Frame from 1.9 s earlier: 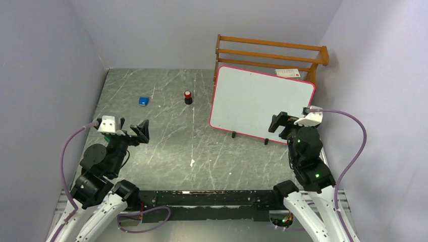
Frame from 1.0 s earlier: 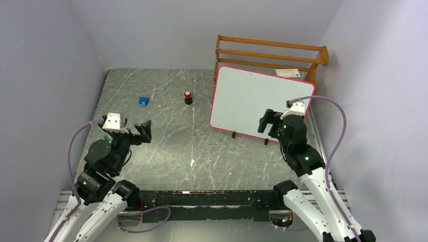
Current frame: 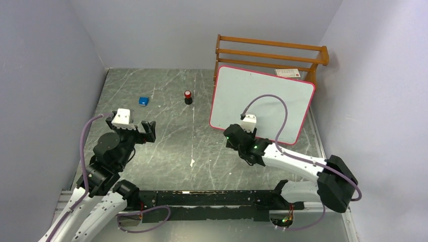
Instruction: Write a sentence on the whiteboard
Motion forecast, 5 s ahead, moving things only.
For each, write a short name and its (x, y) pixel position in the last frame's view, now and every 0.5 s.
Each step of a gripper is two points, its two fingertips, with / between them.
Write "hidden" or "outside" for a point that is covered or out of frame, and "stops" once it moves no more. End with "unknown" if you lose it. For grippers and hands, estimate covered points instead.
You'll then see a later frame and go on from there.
red-framed whiteboard: (261, 104) (261, 104) (261, 105) (242, 111) (228, 116) (220, 118) stops
robot's left gripper: (132, 118)/(154, 121) (132, 118)/(154, 120) (132, 118)/(154, 120) (131, 118)/(153, 120) (126, 118)/(148, 119) (122, 119)/(145, 118) (120, 120)/(142, 117) (126, 121)/(147, 115) (102, 134)/(119, 121) (108, 150)/(116, 142) (110, 145)/(113, 142)
robot's right gripper: (230, 138)/(243, 140) (229, 137)/(238, 138) (232, 135)/(233, 136) (223, 148)/(223, 148) (212, 155)/(212, 155) (206, 157)/(207, 157) (201, 155)/(214, 152) (213, 145)/(233, 141) (217, 142)/(238, 137) stops

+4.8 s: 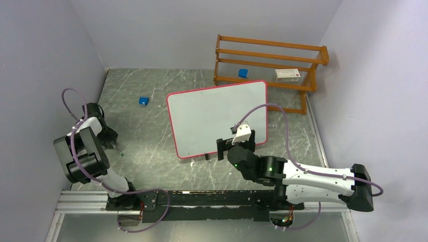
white marker: (115, 147) (121, 131) (127, 115) (144, 106) (179, 108) (193, 110) (194, 109) (199, 107) (212, 104) (208, 113) (206, 121)
green marker cap: hidden hidden hidden (133, 94) (170, 92) (183, 96) (184, 95) (189, 95) (201, 95) (195, 108) (192, 119)
robot's left gripper: (109, 148)/(115, 142) (115, 140)/(115, 140) (121, 121)/(121, 121) (136, 92)/(137, 92) (175, 99)/(176, 99) (188, 101)/(188, 101) (190, 101)/(190, 100) (189, 104)/(191, 100) (169, 95)/(187, 98) (174, 95)/(188, 117) (189, 110)/(193, 131)
robot's right gripper: (218, 143)/(239, 137) (218, 141)/(239, 135) (214, 136)/(234, 129) (202, 132)/(222, 122) (191, 126)/(210, 117) (192, 117)/(203, 114) (194, 111)/(198, 110) (198, 109)/(199, 109) (215, 107)/(215, 106) (213, 115)/(214, 114) (209, 124)/(209, 123)

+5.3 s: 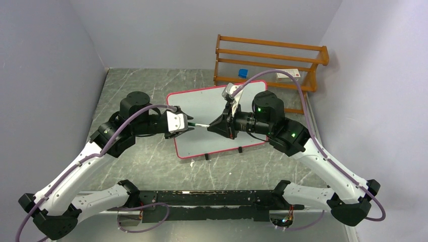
white marker: (205, 126) (203, 126) (203, 125) (202, 129) (202, 130) (202, 131) (206, 130) (227, 124) (256, 113) (265, 113) (263, 114)
robot's left gripper: (193, 119)/(194, 128) (195, 128)/(195, 129) (195, 128)/(195, 130) (196, 131)/(196, 133) (195, 131)/(195, 133) (195, 132)/(195, 134) (193, 132)/(193, 134) (192, 136)/(192, 137) (210, 161)/(210, 162) (213, 177)/(214, 179) (214, 169)/(215, 173)
robot's right gripper: (208, 127)/(209, 126) (206, 128)/(207, 127) (202, 131)/(204, 127) (201, 130)/(204, 126) (202, 131)/(204, 127) (202, 131)/(203, 130) (212, 131)/(213, 129) (234, 121)/(235, 120) (260, 115)/(261, 114) (268, 115)/(270, 115) (265, 116)/(267, 116)

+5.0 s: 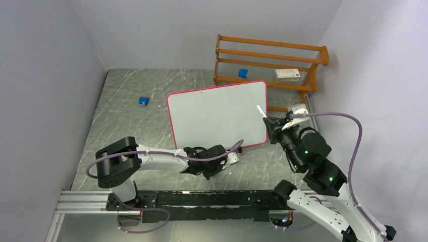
white marker: (263, 114) (261, 112) (256, 106) (247, 105) (239, 108) (233, 109) (227, 111) (220, 112) (210, 120) (202, 128) hidden
robot's left gripper: (214, 170)/(215, 173) (215, 160)/(219, 170) (206, 110)/(219, 126) (165, 87)/(183, 96) (162, 95)/(170, 98) (172, 97)/(174, 98) (176, 102)/(176, 102) (175, 109)/(175, 109) stops
robot's right gripper: (265, 117)/(267, 116) (263, 114)/(264, 114) (257, 106)/(258, 106) (247, 107)/(248, 106) (241, 109)/(242, 109) (234, 110)/(235, 109) (229, 112)/(230, 111) (221, 114)/(222, 113) (210, 122)/(211, 121) (202, 128)/(203, 127) (195, 126)/(196, 125)

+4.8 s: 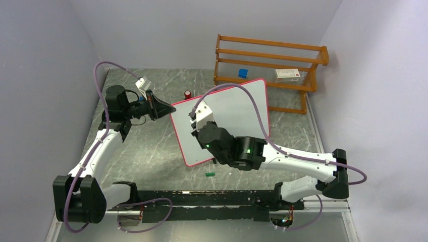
robot's right gripper: (197, 127)/(198, 127) (193, 126)/(194, 125) (188, 126)/(189, 125) (184, 123)/(185, 122) (184, 122)/(186, 121) (184, 122)/(186, 121) (185, 121)/(186, 120) (184, 122)/(186, 121) (184, 125)/(186, 124) (185, 129)/(186, 128) (185, 132)/(187, 131)

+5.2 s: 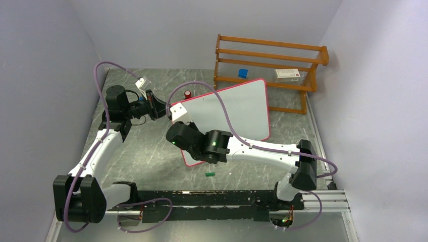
robot's right gripper: (185, 133)/(186, 132) (186, 125)/(187, 125) (185, 123)/(186, 122) (184, 123)/(186, 122) (184, 122)/(186, 121) (185, 121)/(186, 120) (184, 121)/(186, 120) (185, 122)/(186, 121) (188, 126)/(190, 125) (192, 129)/(193, 128) (193, 130)/(194, 129)

